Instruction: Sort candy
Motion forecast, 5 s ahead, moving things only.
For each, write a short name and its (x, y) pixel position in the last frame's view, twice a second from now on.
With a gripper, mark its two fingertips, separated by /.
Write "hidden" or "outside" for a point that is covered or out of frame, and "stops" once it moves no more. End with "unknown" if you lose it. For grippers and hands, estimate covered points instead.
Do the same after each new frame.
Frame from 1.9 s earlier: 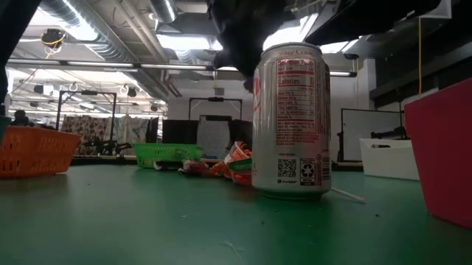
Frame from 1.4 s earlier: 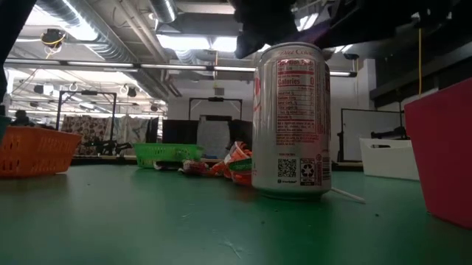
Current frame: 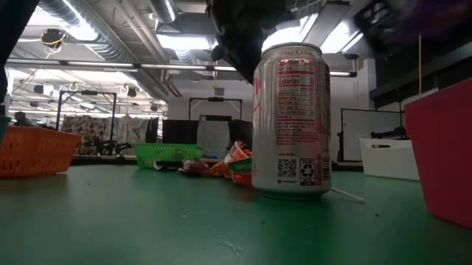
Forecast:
brown and white candy bar: (168, 166) (168, 166) (168, 166) (168, 166) (168, 166) (168, 166) (168, 166) (170, 163) (173, 161) (176, 158) hidden
robot's left gripper: (261, 87)/(261, 87) (257, 89)/(257, 89) (224, 103)/(225, 104) (180, 129)/(180, 132) (155, 156)/(153, 160) (162, 152)/(163, 154) (168, 154)/(171, 155) (168, 170)/(172, 172) (169, 173)/(170, 173) (178, 158)/(179, 157) (163, 108)/(163, 107)
robot's right gripper: outside outside outside outside outside (339, 23)/(329, 39) (340, 52)/(333, 65) (340, 52)/(333, 65) (340, 52)/(333, 65) (334, 58)/(328, 69) (328, 72)/(325, 80)

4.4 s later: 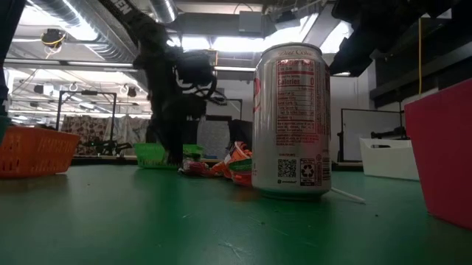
red wrapped candy: (195, 168) (195, 168) (195, 168) (195, 168) (195, 168) (195, 168) (195, 168) (195, 168) (196, 168) (197, 169) (189, 155)
robot's left gripper: (178, 162)/(178, 162) (167, 123)/(167, 122) (87, 74)/(87, 73) outside outside outside (142, 67)/(148, 63) (182, 104)/(180, 106) (198, 158)/(193, 162) (195, 173)/(193, 176) (189, 158)/(189, 158)
robot's right gripper: (336, 56)/(330, 68) (329, 68)/(326, 76) (314, 83)/(311, 89) (281, 81)/(281, 85) (278, 86)/(278, 89) stops

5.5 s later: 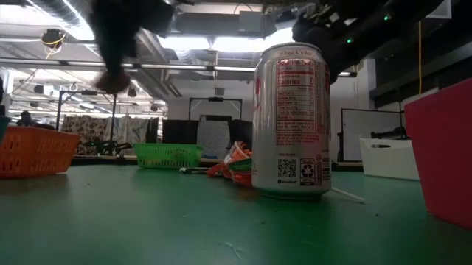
red wrapped candy: (112, 82) (40, 53) hidden hidden hidden hidden hidden hidden hidden hidden hidden
small dark wrapped candy: hidden hidden hidden hidden hidden hidden (244, 144) (231, 86) (221, 57) (222, 53) (220, 38)
robot's left gripper: (116, 81)/(116, 81) (40, 52)/(40, 52) outside (10, 93)/(8, 93) (19, 94)/(18, 93) (37, 95)/(37, 94) (114, 86)/(119, 82) (194, 66)/(201, 57) (219, 53)/(226, 44) (220, 53)/(227, 42) (210, 35)/(215, 21)
robot's right gripper: (274, 91)/(276, 95) (265, 120)/(269, 122) (258, 126)/(263, 128) (256, 134)/(261, 136) (254, 166)/(259, 167) (255, 169)/(256, 170) (251, 151)/(251, 151) (233, 87)/(233, 87) (225, 54)/(225, 55) (223, 46)/(223, 46) (226, 32)/(226, 33)

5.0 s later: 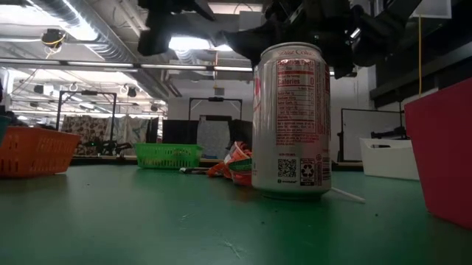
small dark wrapped candy: (220, 38) (211, 24) (209, 24) (204, 23) (196, 23) (187, 22) hidden hidden hidden hidden hidden
robot's left gripper: (210, 35)/(215, 21) (203, 22)/(208, 6) (208, 28)/(214, 12) (220, 33)/(229, 10) (223, 27)/(227, 17) (196, 34)/(199, 26) outside outside (71, 65)/(76, 51) (193, 83)/(206, 70) (229, 131)/(243, 122)
robot's right gripper: (226, 32)/(226, 33) (223, 19)/(223, 19) (222, 18)/(222, 18) (222, 18)/(222, 19) (222, 19)/(222, 20) (225, 22)/(221, 33) (229, 79)/(229, 86) (231, 92)/(233, 97) (240, 110)/(242, 115) (248, 94)/(248, 97) (262, 79)/(261, 81)

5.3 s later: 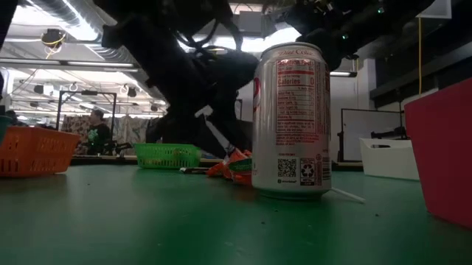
orange wrapped candy: (238, 158) (240, 161) (239, 121) (205, 106) (186, 112) (181, 127) (180, 141) (178, 154) stops
brown and yellow candy packet: hidden hidden (240, 159) (240, 159) (240, 159) (240, 159) (240, 159) (240, 158) (240, 158) (238, 153) (238, 137)
robot's left gripper: (227, 156)/(242, 149) (232, 158)/(233, 157) (233, 113)/(233, 113) (199, 86)/(199, 86) (183, 107)/(183, 107) (180, 115)/(183, 116) (179, 115)/(185, 116) (180, 115)/(185, 116) (184, 118)/(189, 118) (200, 116)/(204, 113) (220, 98)/(221, 94)
robot's right gripper: (262, 80)/(262, 81) (262, 82)/(262, 83) (262, 91)/(264, 94) (267, 102)/(268, 103) (266, 131)/(268, 130) (269, 153)/(271, 151) (264, 162)/(267, 159) (263, 171)/(268, 167) (265, 172)/(265, 172) (262, 158)/(262, 158) (252, 138)/(252, 138)

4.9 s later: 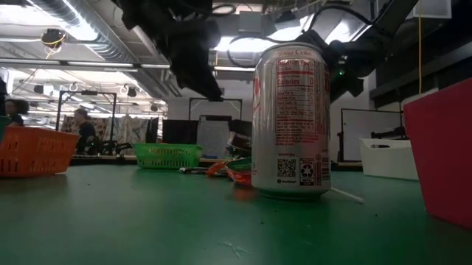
brown and yellow candy packet: (239, 142) (233, 119) (228, 106) (226, 102) (200, 79) hidden hidden hidden hidden hidden hidden
robot's left gripper: (219, 99)/(220, 96) (220, 96)/(221, 90) (219, 97)/(220, 92) (218, 97)/(218, 96) (190, 71)/(190, 71) outside outside outside outside outside outside
robot's right gripper: (254, 141)/(254, 141) (241, 114)/(241, 114) (235, 100)/(235, 100) (234, 97)/(234, 97) (235, 93)/(235, 104) (243, 111)/(243, 123) (242, 114)/(244, 125) (247, 145)/(249, 152) (250, 152)/(250, 160) (245, 151)/(244, 155) (245, 163)/(245, 166)

